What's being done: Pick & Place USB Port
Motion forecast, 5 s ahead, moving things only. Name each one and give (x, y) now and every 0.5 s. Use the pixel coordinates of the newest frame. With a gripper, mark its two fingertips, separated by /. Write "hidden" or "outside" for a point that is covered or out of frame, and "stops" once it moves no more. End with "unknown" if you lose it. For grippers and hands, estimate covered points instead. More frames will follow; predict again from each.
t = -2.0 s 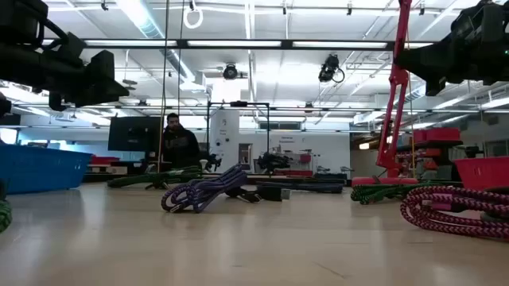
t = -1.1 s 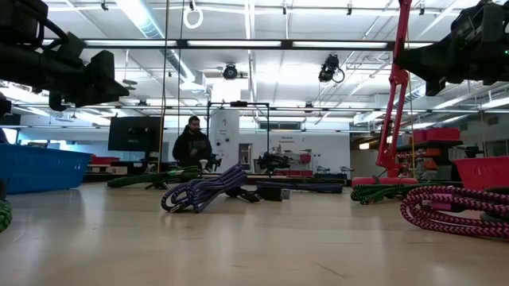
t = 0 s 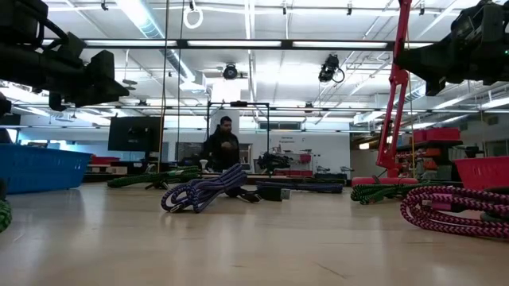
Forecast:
robot's left gripper: (119, 99)/(129, 94) (119, 98)/(129, 92) (127, 95)/(135, 87) (144, 67)/(149, 60) (175, 65)/(182, 57) (185, 75)/(191, 68) (180, 134)/(175, 137) (176, 156)/(167, 161) (171, 163)/(163, 168) (172, 175)/(164, 181) (170, 185)/(169, 186)
robot's right gripper: (396, 58)/(394, 61) (396, 58)/(394, 61) (396, 44)/(395, 48) (398, 37)/(395, 42) (393, 37)/(390, 43) stops

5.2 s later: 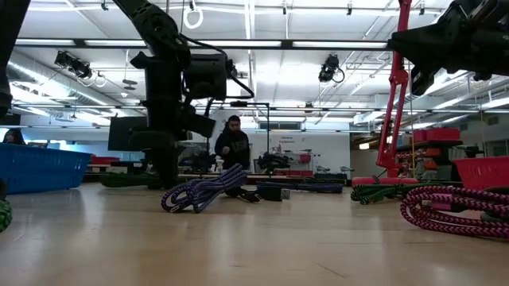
green braided USB cable: (148, 180) (163, 160) (233, 21) (245, 4) (247, 2) (245, 2) (244, 2) (296, 15) (403, 47) (470, 94) (488, 109)
robot's left gripper: (169, 185)/(168, 186) (187, 151)/(187, 151) (246, 1)/outside outside outside outside outside outside (234, 4)/outside (231, 13)/(231, 7) (227, 30)/(227, 25)
robot's right gripper: (392, 38)/(388, 43) (391, 40)/(388, 45) (383, 20)/(381, 25) outside outside outside outside (292, 12)/(292, 12) (400, 44)/(400, 44) (483, 99)/(483, 99) outside

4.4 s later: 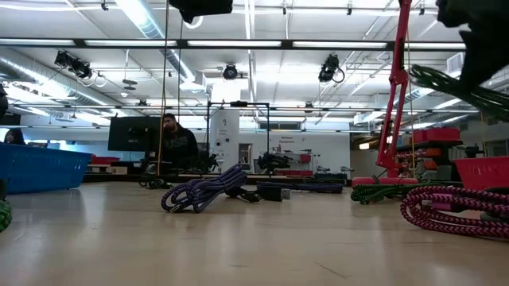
green braided USB cable: (467, 91) (485, 106) (503, 122) (499, 151) (498, 157) stops
robot's left gripper: (232, 11)/(232, 5) (228, 27)/(227, 22) (227, 30)/(227, 24) (227, 30)/(227, 24) (227, 31)/(227, 26) (230, 25)/(231, 20) (229, 26)/(230, 20) (229, 28)/(230, 23) (229, 29)/(230, 24) stops
robot's right gripper: (463, 93)/(463, 93) outside outside outside (459, 120)/(470, 118) (358, 105)/(365, 106) (303, 118)/(308, 122) (291, 159)/(298, 161) (304, 170)/(311, 170) (307, 173)/(314, 173) (302, 187)/(310, 186)

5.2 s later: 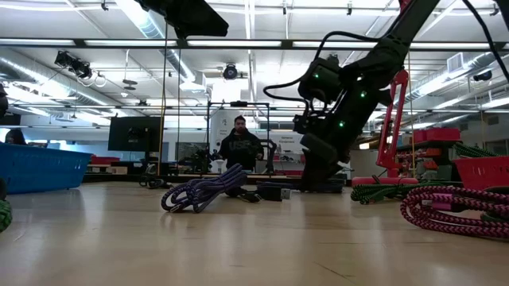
purple braided USB cable: (300, 187) (297, 187) (297, 187) (296, 187) (295, 188) (295, 188) (295, 188) (294, 186) (297, 156) (332, 88) (399, 83)
robot's left gripper: (227, 34)/(228, 28) (227, 34)/(228, 29) (227, 34)/(227, 29) (226, 35)/(227, 29) (226, 35)/(227, 29) (226, 35)/(227, 30) (226, 35)/(227, 30) (226, 35)/(227, 30) (225, 37)/(226, 32) (223, 40)/(224, 35) (219, 47)/(220, 42)
robot's right gripper: (303, 191)/(310, 189) (306, 191)/(306, 191) (304, 144)/(304, 144) (302, 146)/(304, 147) (309, 155)/(311, 157) (316, 179)/(320, 180) (317, 181)/(321, 182) (323, 195)/(324, 195) (317, 165)/(317, 165) (354, 94)/(354, 94) (423, 77)/(423, 78)

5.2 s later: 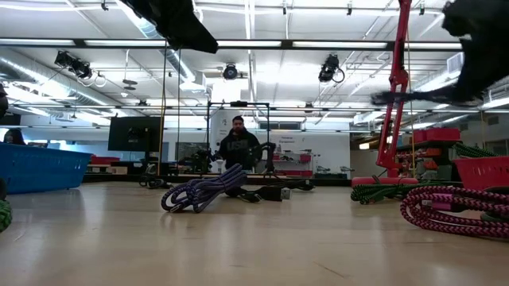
purple braided USB cable: (425, 97) (480, 122) (495, 139) (496, 144) (497, 148) stops
green braided USB cable: (406, 192) (406, 192) (406, 192) (406, 192) (406, 192) (406, 192) (406, 192) (406, 192) (406, 192) (406, 192) (391, 169)
robot's right gripper: (455, 100)/(456, 100) outside outside outside outside outside (425, 128)/(435, 124) (321, 108)/(323, 112) (374, 157)/(362, 160) (393, 172)/(378, 174) (386, 203)/(371, 200)

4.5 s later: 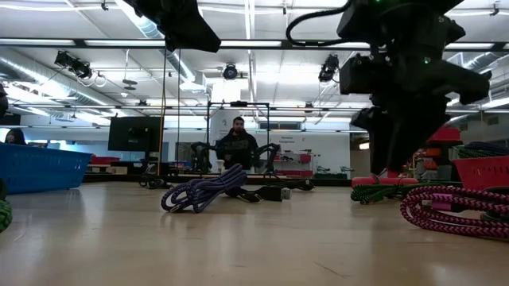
green braided USB cable: (406, 192) (391, 169) (376, 145) (359, 102) (416, 87) (455, 102) (468, 105) (477, 105) (479, 112) (480, 121) (481, 131)
robot's left gripper: (218, 50)/(220, 45) (218, 52)/(220, 47) (224, 62)/(227, 58) (228, 56)/(230, 52) (224, 61)/(227, 58) (221, 66)/(223, 63) stops
robot's right gripper: (393, 172)/(378, 174) (386, 203)/(371, 200) (380, 191)/(379, 191) (325, 102)/(325, 102) (384, 80)/(384, 81) (422, 103)/(422, 103) (438, 109)/(439, 109) (448, 107)/(448, 108) (453, 113)/(453, 113) (457, 129)/(457, 129) (458, 135)/(458, 135)

